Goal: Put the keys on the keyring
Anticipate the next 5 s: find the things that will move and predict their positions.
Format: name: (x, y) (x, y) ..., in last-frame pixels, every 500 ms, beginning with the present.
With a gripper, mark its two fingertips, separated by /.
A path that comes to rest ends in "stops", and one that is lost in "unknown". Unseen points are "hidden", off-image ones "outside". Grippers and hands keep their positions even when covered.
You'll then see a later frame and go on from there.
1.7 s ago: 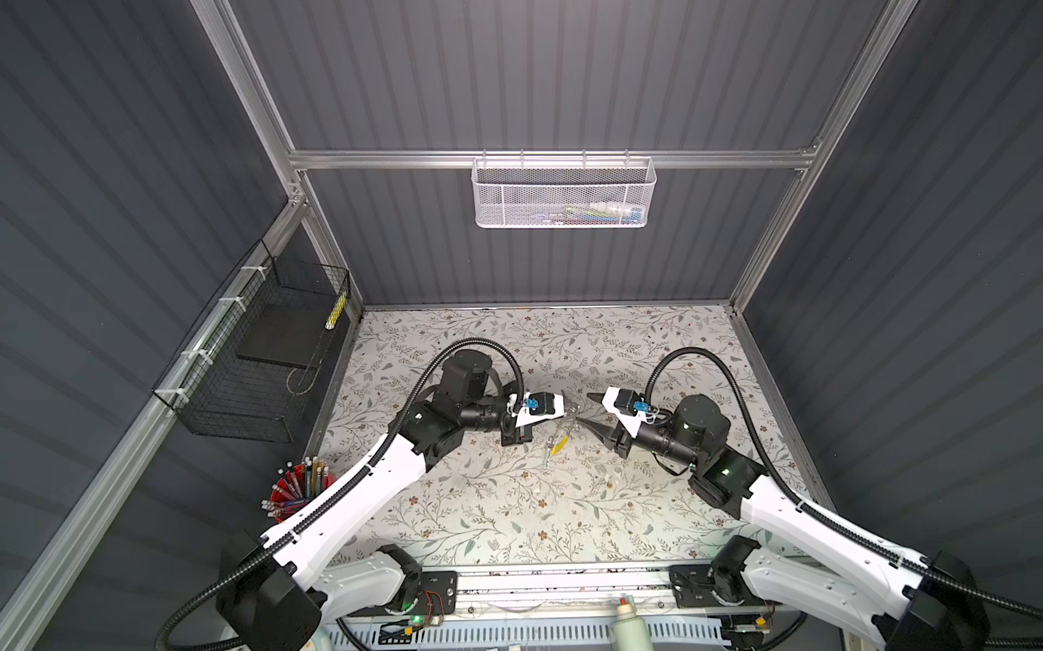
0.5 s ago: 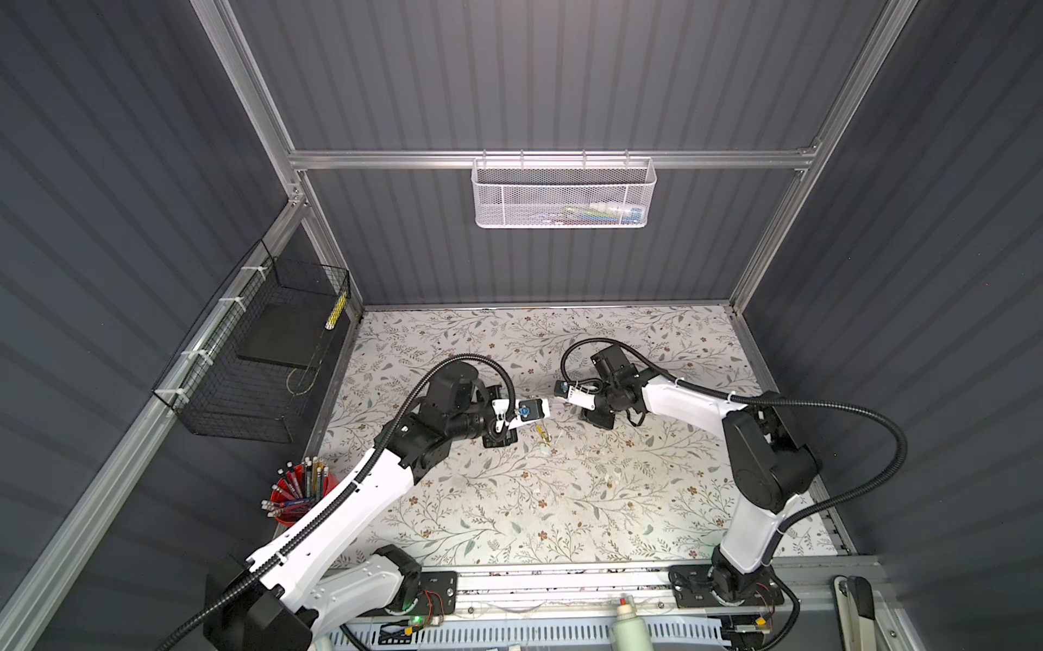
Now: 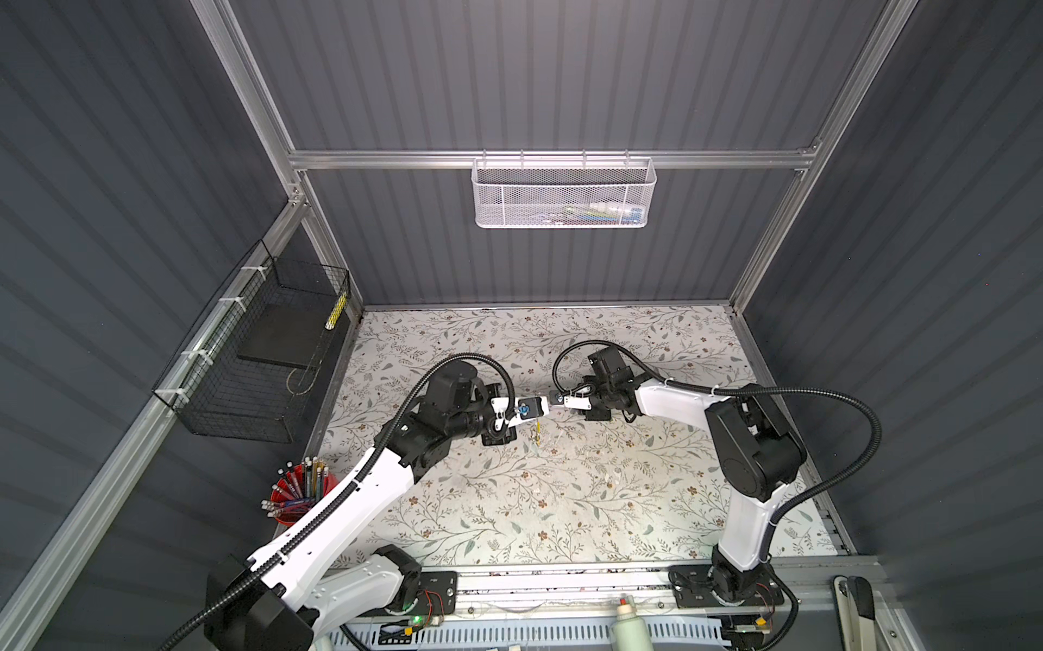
large metal keyring: (541, 415) (540, 414) (539, 412) (539, 412) (541, 410) (545, 409) (552, 420) (569, 426) (579, 431) stops
key with yellow tag: (538, 430) (537, 430) (536, 430) (537, 430) (542, 428) (540, 429) (550, 440) (568, 447) (577, 453) stops
robot's left gripper: (531, 406)/(531, 407) (531, 406)/(531, 407) (531, 407)/(531, 407) (531, 404)/(531, 404) (532, 403)/(532, 403) (535, 401)/(535, 401) (545, 412)/(545, 412) (564, 420)/(564, 420) (573, 425)/(573, 425) stops
robot's right gripper: (576, 407)/(575, 397) (571, 407)/(569, 398) (570, 406)/(567, 395) (566, 408)/(564, 401) (562, 405)/(562, 405) (575, 393)/(575, 393) (588, 379)/(588, 379) (594, 403)/(594, 403) (591, 421)/(591, 421) stops

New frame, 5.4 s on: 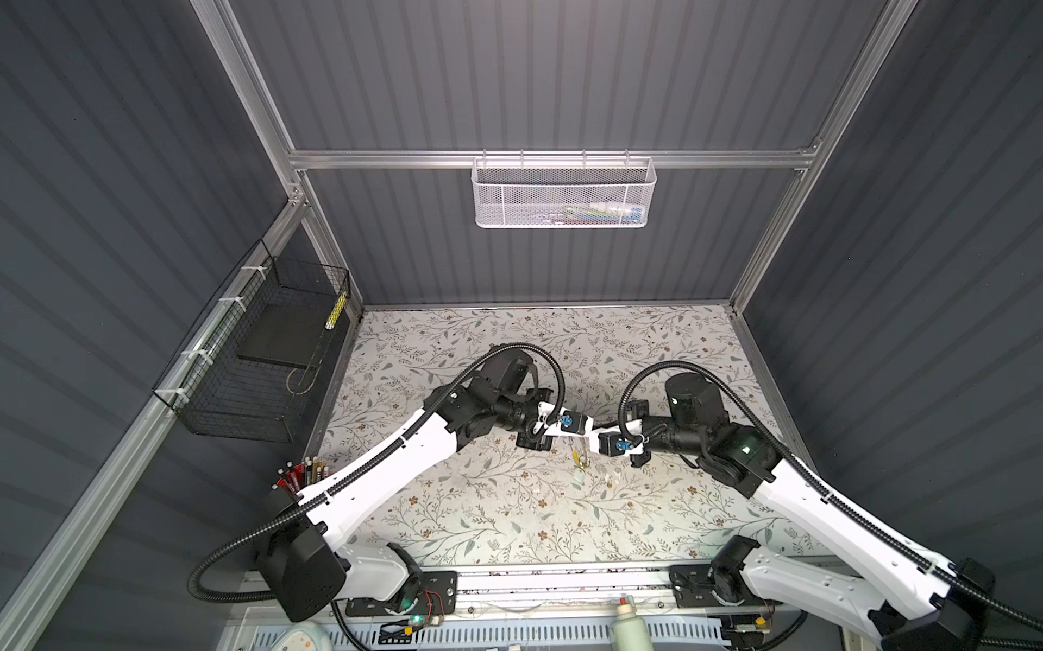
large metal keyring: (583, 436) (583, 433) (583, 428) (583, 426) (581, 424) (577, 421) (556, 415) (532, 410) stops
key with yellow tag: (577, 457) (583, 453) (581, 451) (582, 448) (583, 443) (578, 441) (556, 434) (531, 426) (526, 425) stops
key with white tag: (585, 457) (586, 457) (584, 455) (583, 453) (583, 450) (567, 450) (546, 440) (535, 438) stops
robot's left gripper: (578, 430)/(577, 430) (579, 424)/(578, 424) (578, 420)/(578, 421) (578, 418)/(578, 419) (577, 417)/(577, 417) (577, 413)/(577, 413) (564, 405)/(564, 405) (524, 398)/(524, 398) stops
robot's right gripper: (589, 429)/(589, 429) (593, 426)/(593, 426) (593, 419)/(593, 419) (594, 418)/(594, 418) (595, 417)/(595, 417) (592, 425)/(592, 425) (596, 423)/(597, 420) (572, 419)/(574, 406) (547, 392)/(553, 386) (541, 422)/(551, 420) (538, 428)/(548, 426)

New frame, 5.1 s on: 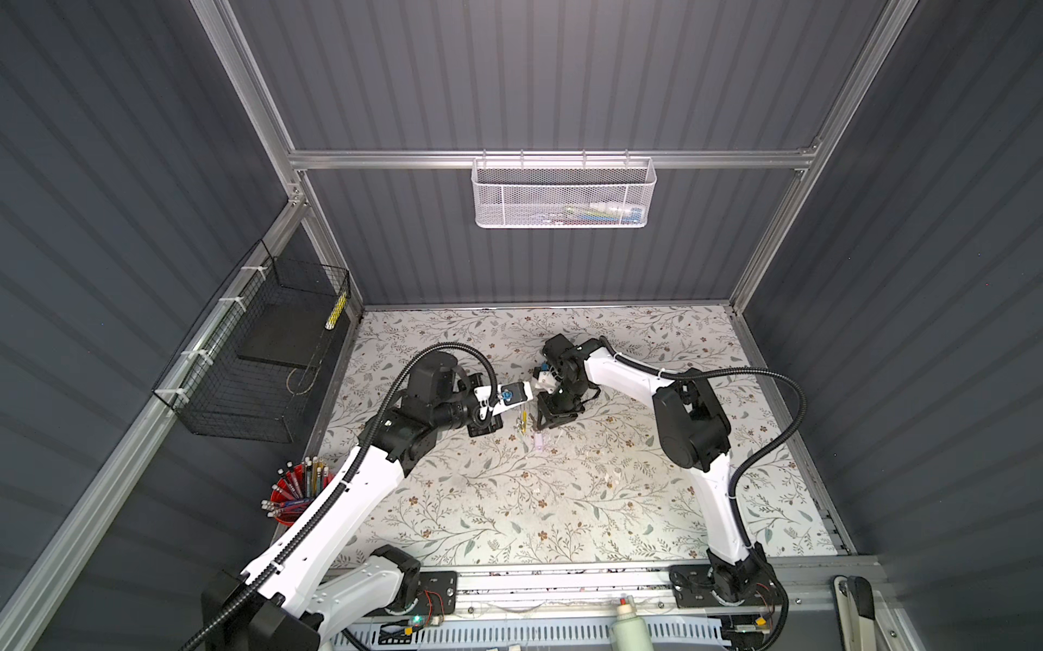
large metal keyring: (528, 407) (526, 407) (526, 407) (525, 407) (525, 407) (525, 409) (532, 414) (554, 417) (571, 419) stops
key with yellow tag: (523, 422) (526, 423) (525, 423) (524, 423) (523, 424) (526, 425) (534, 432) (555, 437) (570, 443) stops
key with white tag: (538, 441) (531, 438) (531, 438) (532, 437) (532, 436) (528, 438) (537, 444) (556, 449) (569, 453) stops
robot's left gripper: (517, 395)/(517, 396) (517, 396)/(517, 397) (517, 397)/(517, 398) (517, 397)/(517, 398) (517, 398)/(517, 398) (518, 399)/(518, 399) (529, 408)/(529, 409) (557, 422)/(557, 422) (569, 418)/(569, 418) stops
robot's right gripper: (538, 429)/(548, 428) (536, 434)/(543, 433) (536, 434)/(541, 433) (538, 435)/(539, 434) (546, 434)/(546, 434) (560, 435)/(560, 435) (590, 391)/(590, 391) (594, 396)/(594, 396) (591, 404)/(591, 404) (588, 409)/(588, 409) (586, 413)/(586, 413)

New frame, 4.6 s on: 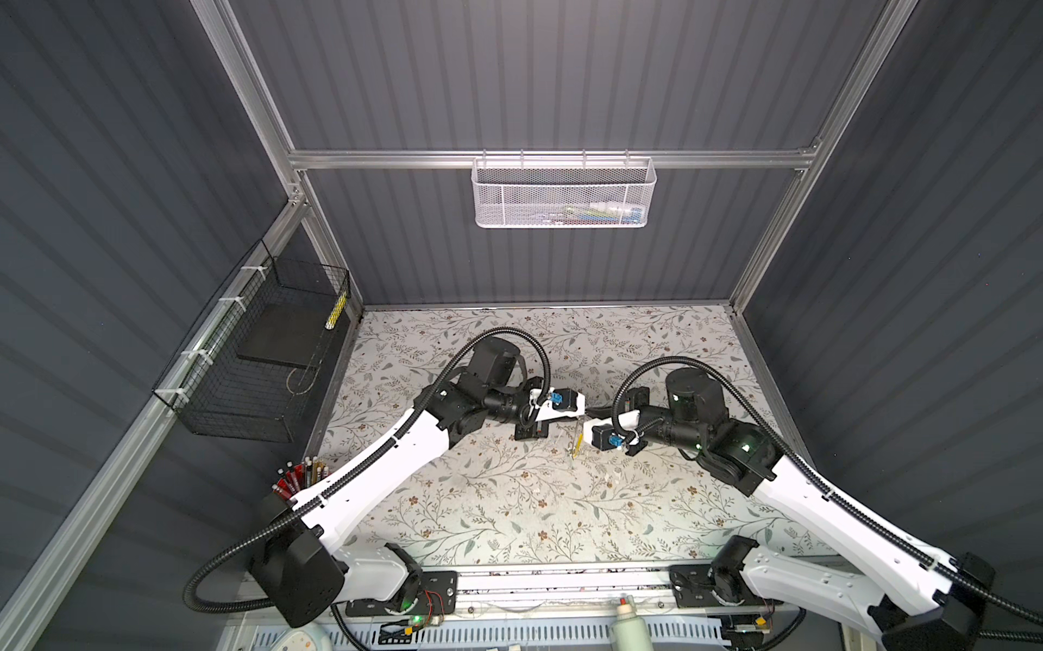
key with yellow tag: (577, 444) (576, 446) (574, 444) (578, 445) (576, 442) (578, 438) (580, 435) (582, 432) stops
robot's left gripper: (575, 418)/(575, 418) (575, 419)/(575, 420) (574, 419)/(574, 419) (573, 418)/(573, 418) (573, 417)/(573, 417) (574, 412)/(574, 412) (574, 412)/(574, 412) (578, 403)/(578, 403) (585, 397)/(585, 398) stops
robot's right gripper: (588, 411)/(588, 411) (586, 414)/(586, 414) (587, 415)/(587, 415) (589, 414)/(589, 414) (591, 414)/(591, 414) (593, 410)/(593, 410) (592, 411)/(592, 411) (591, 420)/(595, 405) (600, 408)/(608, 390) (597, 400)/(601, 390) (592, 400)/(595, 392)

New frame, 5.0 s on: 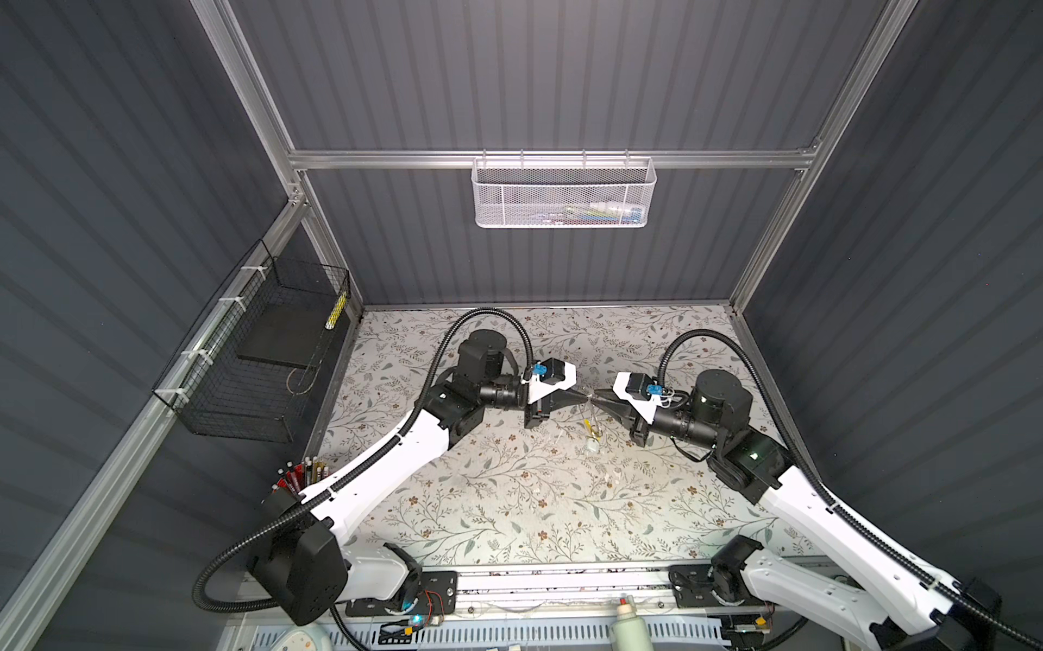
robot's left gripper: (587, 399)/(587, 400) (586, 401)/(586, 401) (580, 381)/(581, 394) (588, 395)/(588, 407) (596, 402)/(596, 408) (604, 407)/(604, 407) (611, 408)/(611, 408) (602, 395)/(602, 396) (604, 386)/(604, 387) (605, 390)/(605, 390) (604, 396)/(604, 396)
robot's right gripper: (592, 400)/(595, 392) (594, 401)/(594, 401) (597, 397)/(597, 397) (599, 404)/(599, 404) (599, 406)/(599, 406) (611, 417)/(617, 404) (615, 411)/(620, 401) (614, 412)/(618, 402) (614, 404)/(620, 393) (627, 404)/(633, 392) (610, 395)/(613, 388)

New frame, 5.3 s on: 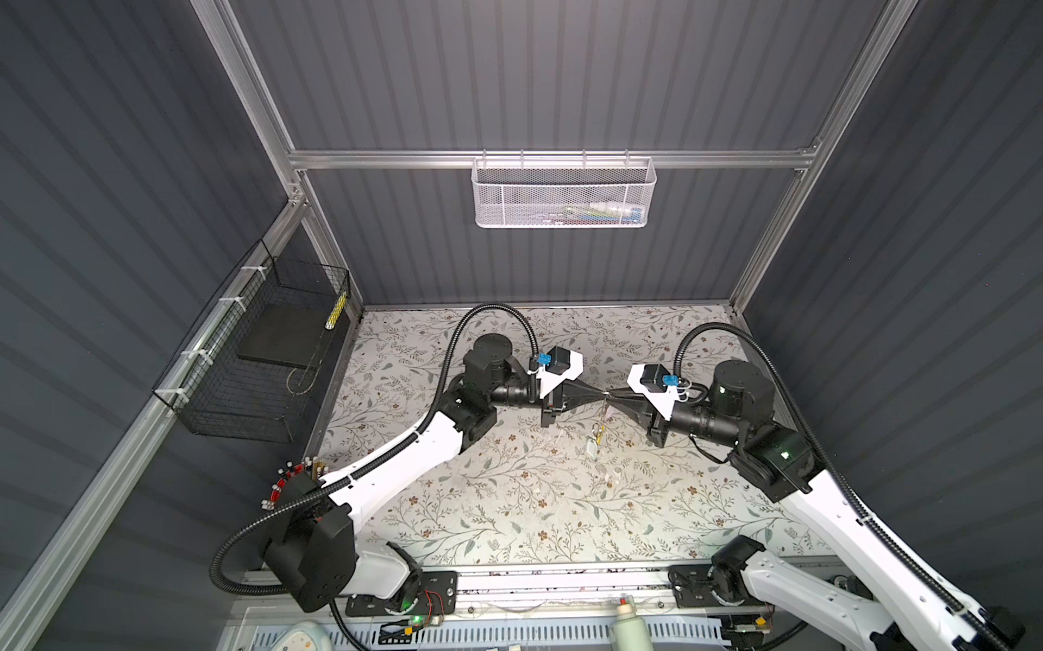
key with yellow tag: (598, 435) (603, 428) (605, 426) (599, 438) (601, 434) (602, 429) (600, 433) (605, 426) (611, 417) (602, 414) (598, 418)
key with white tag: (590, 446) (598, 444) (605, 443) (595, 454) (597, 449) (594, 444) (592, 448) (605, 442) (615, 433) (588, 427) (600, 436)
robot's right gripper: (607, 399)/(610, 393) (608, 399)/(608, 399) (610, 402)/(610, 402) (608, 409)/(608, 409) (610, 409)/(610, 409) (610, 409)/(610, 409) (610, 407)/(610, 406) (628, 413)/(634, 403) (618, 396)/(623, 387) stops

